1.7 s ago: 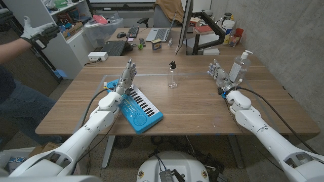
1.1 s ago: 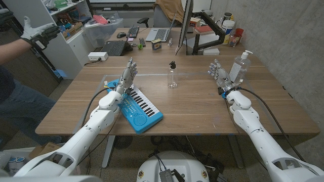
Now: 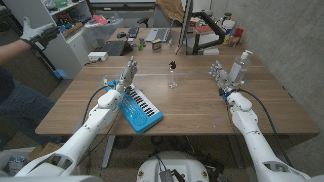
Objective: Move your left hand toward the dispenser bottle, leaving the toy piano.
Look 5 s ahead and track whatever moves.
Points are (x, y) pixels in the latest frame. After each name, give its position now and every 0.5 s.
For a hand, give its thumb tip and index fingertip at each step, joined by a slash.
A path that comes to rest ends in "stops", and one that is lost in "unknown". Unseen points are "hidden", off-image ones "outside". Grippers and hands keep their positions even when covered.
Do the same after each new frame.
left robot hand: (133, 57)/(136, 62) (133, 56)/(135, 61) (134, 55)/(135, 59) (135, 54)/(135, 58) (136, 52)/(135, 56) (137, 50)/(135, 53) (138, 48)/(136, 50) (139, 46)/(137, 47) (140, 45)/(137, 45) (140, 43)/(137, 42) (142, 42)/(139, 40)
gloved human hand on the left: (0, 3)/(6, 7) (0, 2)/(4, 5) (0, 1)/(4, 4) (0, 1)/(3, 2) (0, 1)/(3, 1) outside outside outside outside outside outside

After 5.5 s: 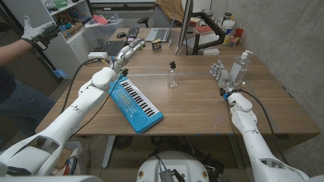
left robot hand: (144, 41)/(141, 38) (148, 41)/(144, 37) (151, 40)/(146, 35) (154, 40)/(150, 34) (158, 40)/(153, 34) (162, 41)/(157, 35) (165, 43)/(161, 35) (168, 44)/(164, 35) (170, 46)/(167, 37) (172, 47)/(170, 37) (174, 48)/(173, 38)

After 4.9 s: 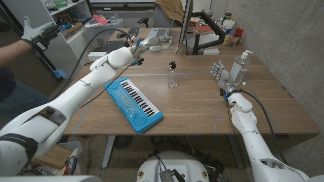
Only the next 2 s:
left robot hand: (173, 48)/(172, 37) (175, 50)/(175, 39) (178, 52)/(178, 41) (179, 54)/(179, 43) (180, 56)/(180, 45)

